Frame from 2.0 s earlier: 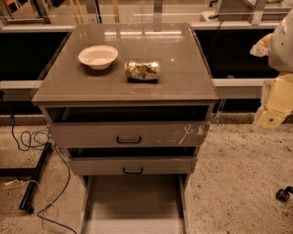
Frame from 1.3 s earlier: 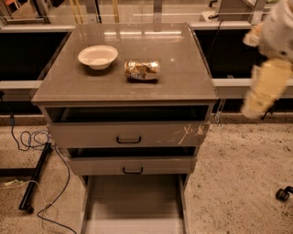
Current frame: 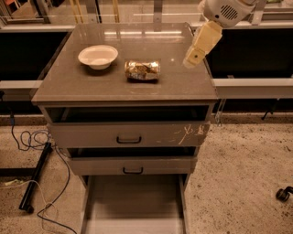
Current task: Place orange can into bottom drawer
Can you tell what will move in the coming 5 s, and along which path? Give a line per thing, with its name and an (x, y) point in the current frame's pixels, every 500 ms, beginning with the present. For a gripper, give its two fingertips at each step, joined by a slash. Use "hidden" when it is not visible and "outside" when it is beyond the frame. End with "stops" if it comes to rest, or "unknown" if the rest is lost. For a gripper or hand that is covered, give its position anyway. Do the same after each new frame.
robot gripper: (187, 65)/(199, 7) (179, 69)/(193, 13) (169, 77)/(186, 27) (161, 85)/(176, 40) (158, 88)/(172, 43) (155, 87)/(168, 42) (146, 86)/(157, 43) (143, 88)/(151, 48) (142, 85)/(147, 57) (141, 81)/(143, 64) (141, 81)/(143, 64)

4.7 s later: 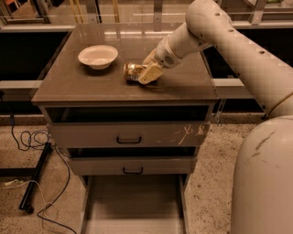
orange can: (141, 73) (141, 73) (146, 69) (154, 62) (162, 54) (166, 66) (171, 77) (182, 96) (179, 107) (175, 123) (172, 142)
robot gripper: (141, 81)/(143, 64) (141, 81)/(143, 64) (146, 77)/(148, 59) (154, 69)/(156, 51) (162, 62)/(163, 42) (166, 76)/(169, 52) (171, 89)/(174, 61) (180, 107)/(184, 81) (176, 118)/(181, 92) (173, 134)/(177, 109) (171, 153)/(174, 129)

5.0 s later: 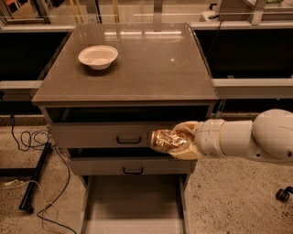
orange can: (172, 142) (168, 147) (163, 157) (156, 170) (149, 179) (144, 187) (139, 196) (138, 196) (138, 197) (139, 198) (140, 199)
robot gripper: (171, 153)/(174, 129) (166, 158)/(169, 135) (161, 168)/(165, 145) (154, 179)/(157, 159) (148, 188)/(151, 170) (143, 196)/(145, 178) (137, 205)/(140, 187) (137, 205)/(140, 188) (136, 206)/(139, 189) (138, 206)/(140, 190) (139, 206)/(142, 192)

